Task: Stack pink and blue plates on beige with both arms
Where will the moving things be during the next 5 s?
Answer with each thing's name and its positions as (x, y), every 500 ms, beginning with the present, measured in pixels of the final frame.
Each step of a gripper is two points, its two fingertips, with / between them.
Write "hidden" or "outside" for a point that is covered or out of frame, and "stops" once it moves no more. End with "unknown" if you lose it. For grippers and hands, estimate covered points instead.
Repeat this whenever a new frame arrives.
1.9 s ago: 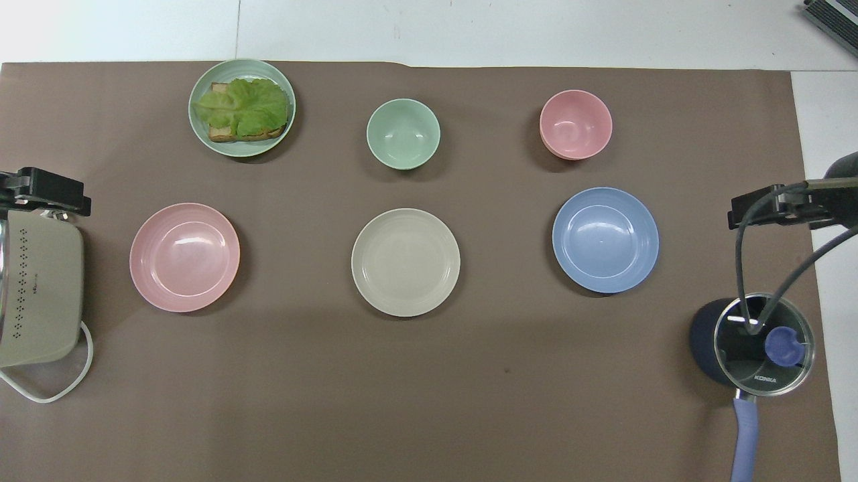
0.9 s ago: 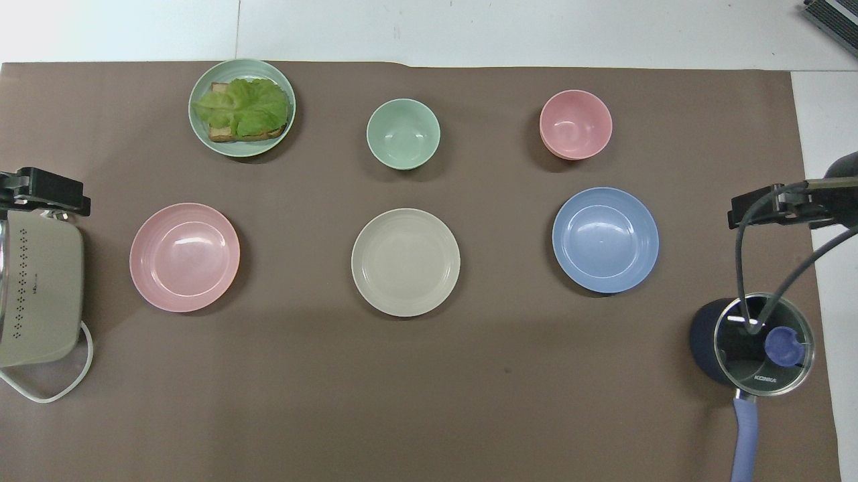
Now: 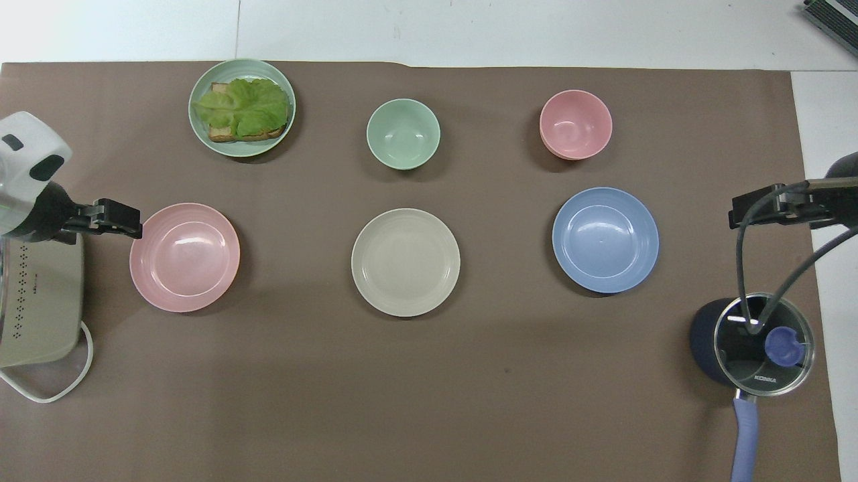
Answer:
pink plate: (185, 257) (185, 257) (187, 256) (189, 256) (189, 256) (189, 258) (202, 257) (278, 247) (351, 253) (408, 258) (406, 261)
robot's left gripper: (152, 246)/(98, 255) (156, 261)/(107, 273) (153, 275)/(119, 286) (140, 280)/(135, 282) (141, 280)/(135, 282) (138, 280)/(136, 281) (148, 260)/(146, 261) (289, 264)/(287, 265) (345, 266)/(343, 266) (359, 267)/(355, 269) (368, 254)/(328, 266)
robot's right gripper: (816, 219)/(739, 219) (825, 209)/(750, 209) (773, 195)/(711, 196) (713, 213)/(663, 216) (688, 225)/(649, 226) (665, 231)/(636, 233) (653, 232)/(649, 232) (654, 228)/(653, 228) (654, 228)/(653, 228) (658, 218)/(656, 218) (669, 223)/(667, 223)

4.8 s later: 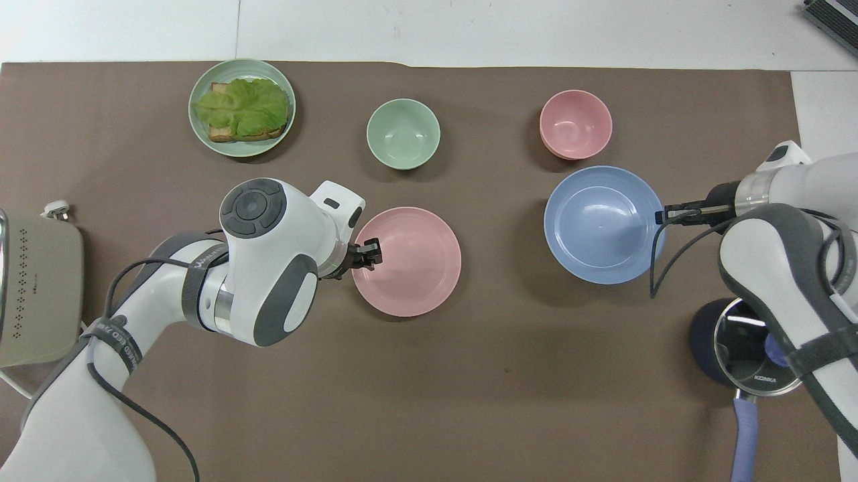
blue plate: (605, 225) (609, 228) (618, 233) (575, 237) (486, 243) (405, 251) (400, 258) stops
robot's left gripper: (368, 261)/(340, 270) (299, 225)/(249, 235) (160, 207)/(99, 211) (103, 206)/(27, 209) (103, 206)/(28, 210) (103, 206)/(28, 210) (103, 206)/(28, 210) (88, 205)/(13, 211) (88, 205)/(12, 211) stops
robot's right gripper: (663, 220)/(661, 220) (686, 228)/(684, 228) (683, 228)/(681, 228) (571, 239)/(569, 239) (488, 236)/(486, 236) (455, 252)/(453, 252) (460, 251)/(458, 251) (462, 254)/(459, 254) (489, 244)/(455, 247) (614, 209)/(560, 204) (720, 205)/(654, 193)

